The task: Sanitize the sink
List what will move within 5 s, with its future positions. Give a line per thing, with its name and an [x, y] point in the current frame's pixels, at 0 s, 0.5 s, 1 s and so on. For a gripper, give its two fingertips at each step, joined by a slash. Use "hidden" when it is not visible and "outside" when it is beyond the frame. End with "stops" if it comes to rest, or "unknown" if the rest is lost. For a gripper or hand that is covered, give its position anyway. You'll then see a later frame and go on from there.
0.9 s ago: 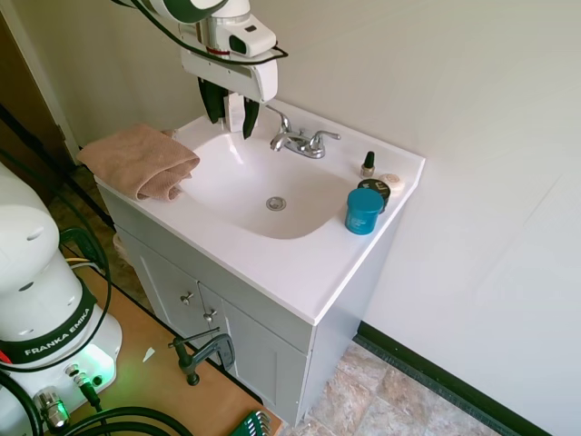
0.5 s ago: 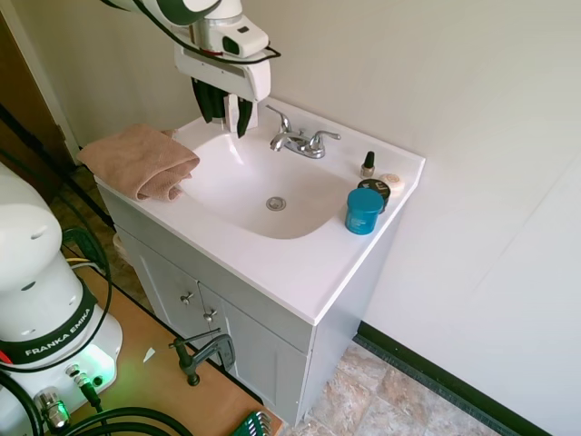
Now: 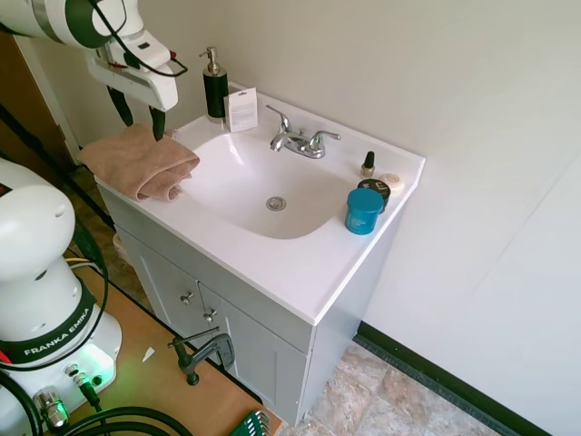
brown towel: [140, 162] [141, 163] [143, 164] [146, 165] [161, 168] [190, 172] [210, 185] [244, 207] [271, 214] [279, 213] [280, 211]
gripper: [157, 138]/[131, 125] [155, 166]/[130, 153] [156, 166]/[134, 153] [157, 163]/[146, 157] [165, 164]/[163, 162] [194, 175]/[194, 174] [210, 197]/[209, 195] [245, 218]/[244, 217] [280, 224]/[278, 224] [286, 214]/[284, 214] [283, 210]/[282, 210]

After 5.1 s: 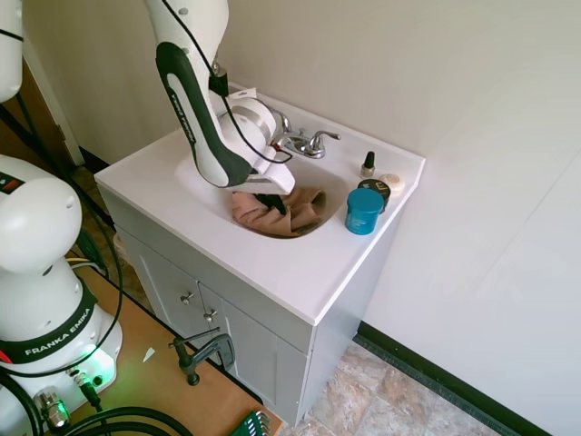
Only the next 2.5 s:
brown towel: [278, 210] [259, 200] [230, 187] [201, 174] [152, 155] [151, 160]
gripper: [280, 209]/[278, 209] [253, 197]/[252, 196] [219, 186]/[218, 186] [200, 175]/[199, 174] [159, 148]/[158, 147] [160, 146]/[158, 145]

